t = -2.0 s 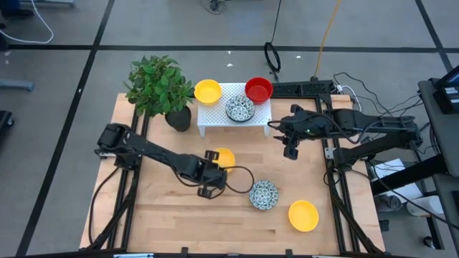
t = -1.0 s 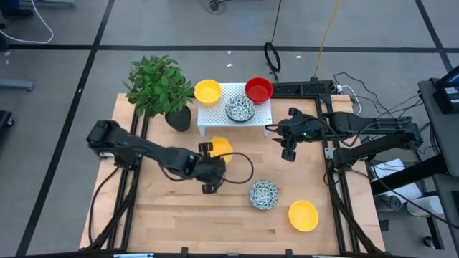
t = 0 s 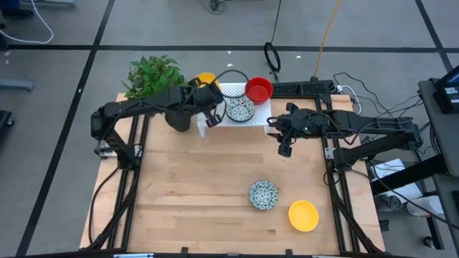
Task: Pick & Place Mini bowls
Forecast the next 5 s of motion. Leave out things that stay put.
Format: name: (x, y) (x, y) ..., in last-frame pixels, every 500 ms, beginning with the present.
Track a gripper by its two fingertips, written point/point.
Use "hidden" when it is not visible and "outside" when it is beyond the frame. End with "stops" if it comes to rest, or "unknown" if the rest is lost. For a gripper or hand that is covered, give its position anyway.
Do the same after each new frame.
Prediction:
blue and white patterned bowl: (264, 195) (264, 195) (264, 195) (264, 195) (264, 195) (264, 195) (264, 195) (264, 193) (262, 181) (259, 158) (247, 112)
robot's left gripper: (213, 99)/(213, 100) (213, 97)/(213, 98) (215, 96)/(216, 98) (212, 92)/(216, 98) (225, 121)/(229, 128) (227, 149)/(231, 157) (226, 162)/(230, 170) (224, 170)/(228, 179) (219, 171)/(222, 179) (215, 164)/(219, 172) (214, 159)/(218, 167)
robot's right gripper: (268, 133)/(269, 126) (268, 129)/(270, 123) (268, 129)/(270, 122) (268, 129)/(270, 122) (277, 151)/(277, 145) (274, 172)/(272, 166) (263, 183)/(263, 174) (262, 187)/(262, 179) (263, 187)/(263, 186) (258, 145)/(258, 144) (252, 97)/(253, 97)

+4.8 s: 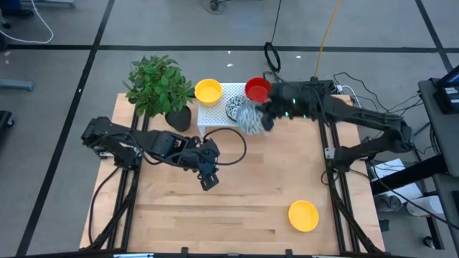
blue and white patterned bowl: (251, 118) (242, 102) (242, 102) (242, 104) stops
robot's left gripper: (215, 161)/(219, 169) (212, 156)/(216, 163) (211, 151)/(215, 159) stops
robot's right gripper: (256, 107)/(256, 107) (248, 94)/(248, 94) (248, 95)/(248, 95) (249, 96)/(249, 96) (248, 99)/(248, 99) (242, 93)/(246, 90) (259, 121)/(261, 114) (292, 174)/(289, 166) (298, 206)/(294, 199) (299, 204)/(296, 197) (296, 201)/(296, 201)

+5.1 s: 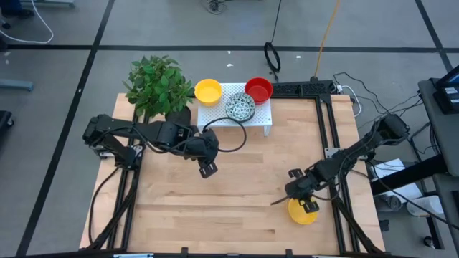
yellow bowl: (303, 209) (267, 184) (230, 161) (230, 164) (230, 164) (230, 164) (230, 164) (229, 162) (225, 157) (229, 153) (226, 123)
robot's left gripper: (210, 149)/(214, 157) (209, 152)/(213, 160) (209, 152)/(213, 160) (209, 152)/(213, 160) (209, 152)/(213, 160) (220, 159)/(219, 167) (227, 167)/(224, 175) (225, 173)/(222, 180) (222, 169)/(222, 170) (225, 171)/(225, 171) (229, 145)/(229, 145)
robot's right gripper: (295, 200)/(295, 199) (264, 174)/(264, 174) (234, 153)/(234, 153) (231, 153)/(232, 151) (231, 152)/(234, 147) (267, 148)/(269, 141) (293, 140)/(294, 133) (291, 147)/(291, 140) (287, 150)/(287, 144) (285, 151)/(285, 146) (284, 153)/(283, 149)

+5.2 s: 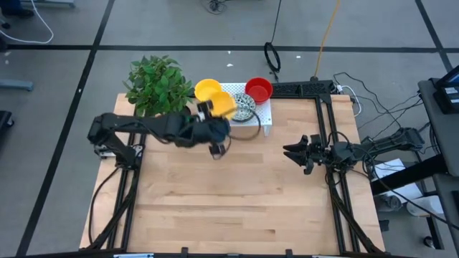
yellow bowl: (222, 105) (208, 84) (208, 84) (209, 85) (208, 85) (208, 85) (209, 86) (208, 89) stops
robot's left gripper: (226, 123)/(226, 123) (214, 96)/(215, 96) (213, 97)/(213, 97) (213, 99)/(213, 99) (212, 98)/(212, 98) (212, 98)/(212, 99) (212, 98)/(212, 99) (211, 90)/(215, 97) (214, 93)/(219, 103) (181, 114)/(183, 125) (175, 127)/(179, 136)

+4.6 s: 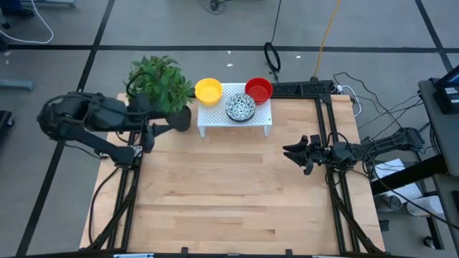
robot's left gripper: (174, 115)/(177, 125) (175, 129)/(179, 138) (172, 137)/(173, 145) (178, 146)/(176, 153) (180, 150)/(179, 157) stops

